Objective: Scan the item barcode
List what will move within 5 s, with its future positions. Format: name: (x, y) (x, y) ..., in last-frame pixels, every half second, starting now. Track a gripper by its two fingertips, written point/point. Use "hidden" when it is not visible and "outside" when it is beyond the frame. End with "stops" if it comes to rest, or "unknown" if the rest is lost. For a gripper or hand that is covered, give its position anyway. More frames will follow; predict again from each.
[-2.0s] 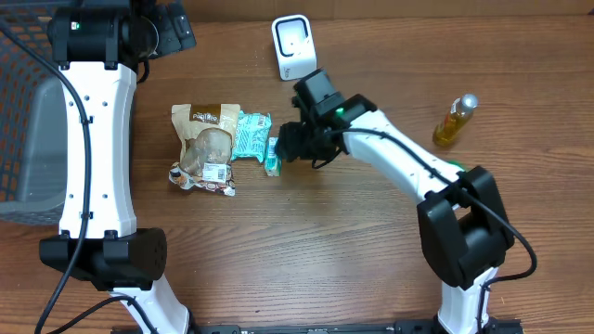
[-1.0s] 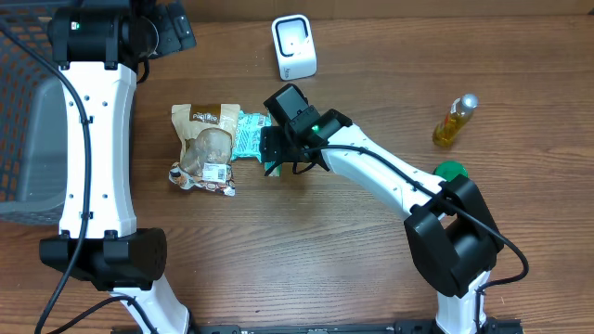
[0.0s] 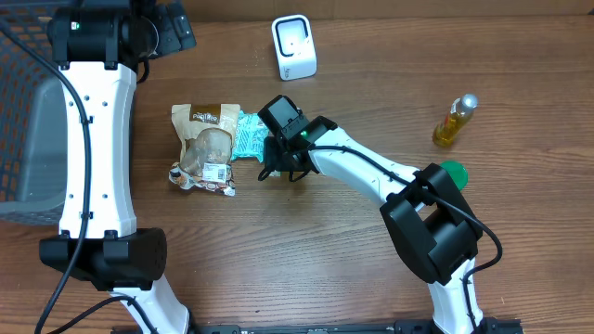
small teal tissue pack: (275, 158) (277, 158) (278, 158) (280, 157) (294, 158) (315, 160) (320, 165) stops
robot's right gripper: (270, 161)/(287, 161) (271, 162)/(288, 162) (271, 161)/(290, 161) (271, 160)/(289, 160) (290, 161)/(290, 161) (315, 160)/(316, 160) (319, 168)/(322, 167) (308, 167)/(330, 167) (317, 141)/(339, 143) (346, 152)/(351, 152) (347, 170)/(347, 170)

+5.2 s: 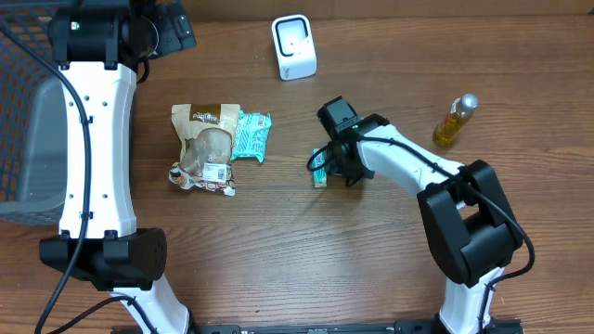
small teal tissue pack: (319, 168) hidden hidden (294, 165) (294, 165) (294, 165) (294, 165) (295, 166) (297, 168) stops
robot's right gripper: (345, 171)/(345, 171) (322, 178)/(322, 178) (317, 175)/(331, 174) (321, 166)/(335, 168) (305, 165)/(316, 168) (303, 166)/(314, 170) (301, 163)/(312, 168) (303, 167)/(312, 171) (306, 172)/(313, 175) stops

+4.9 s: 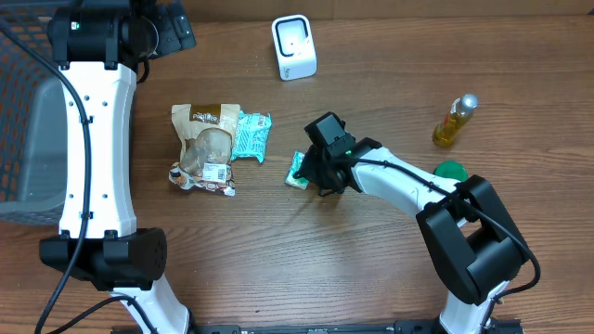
small teal tissue pack: (299, 171) (301, 172) (299, 175) (275, 179) (291, 175) (298, 186) (303, 192) (303, 193) (302, 193) (300, 188) (302, 174)
robot's right gripper: (311, 174)/(314, 176) (312, 175)/(312, 175) (306, 175)/(306, 175) (285, 177)/(285, 177) (302, 172)/(302, 172) (309, 180)/(309, 180) (314, 186)/(314, 186) (314, 187)/(314, 187) (314, 187)/(314, 187) (311, 181)/(311, 181) (311, 174)/(311, 174)

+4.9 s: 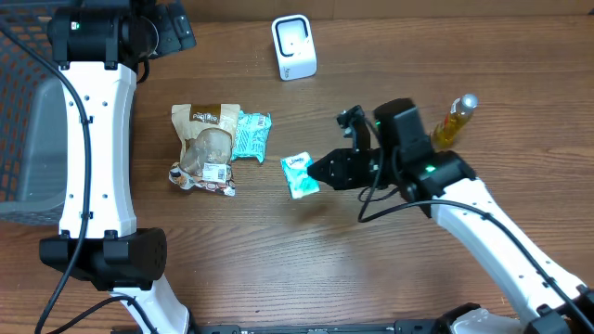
small teal tissue pack: (300, 175) (313, 163) (327, 151) (332, 101) (353, 110) (366, 125) (354, 133) (335, 146) (320, 156) (320, 156) hidden
robot's right gripper: (311, 173)/(311, 173) (325, 173)/(325, 173) (340, 155)/(340, 155) (339, 71)/(339, 71) (328, 83)/(328, 83) (384, 82)/(392, 83) (379, 116)/(389, 118) (333, 144)/(347, 146) (330, 164)/(343, 165) (307, 178)/(308, 178) (291, 164)/(295, 163)

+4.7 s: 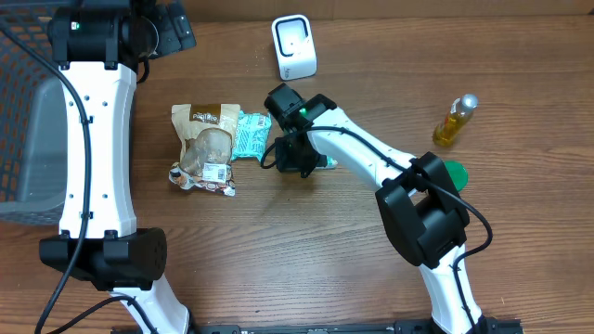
robot's right gripper: (294, 169)/(295, 169) (299, 181)/(303, 180) (299, 159)/(303, 159) (298, 134)/(308, 133) (310, 145)/(321, 143) (314, 152)/(327, 150) (310, 148)/(326, 144) (311, 140)/(326, 136) (313, 148)/(327, 144) (323, 147)/(323, 147) (293, 70)/(293, 70)

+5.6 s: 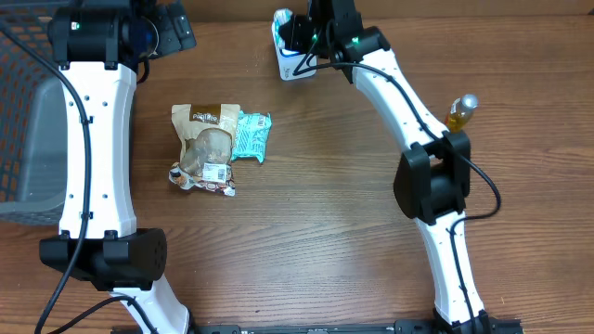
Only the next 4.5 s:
small teal tissue pack: (282, 28) (289, 27) (293, 32) (315, 73) (349, 136) (372, 153) (385, 163) (395, 165) (416, 171) (418, 171)
robot's right gripper: (285, 32)/(285, 32) (294, 28)/(294, 28) (294, 32)/(295, 33) (300, 54)/(300, 54) (351, 136)/(352, 137) (377, 162)/(393, 163) (356, 147)/(372, 150) (353, 156)/(369, 159) (391, 168)/(407, 170) (379, 159)/(394, 161)

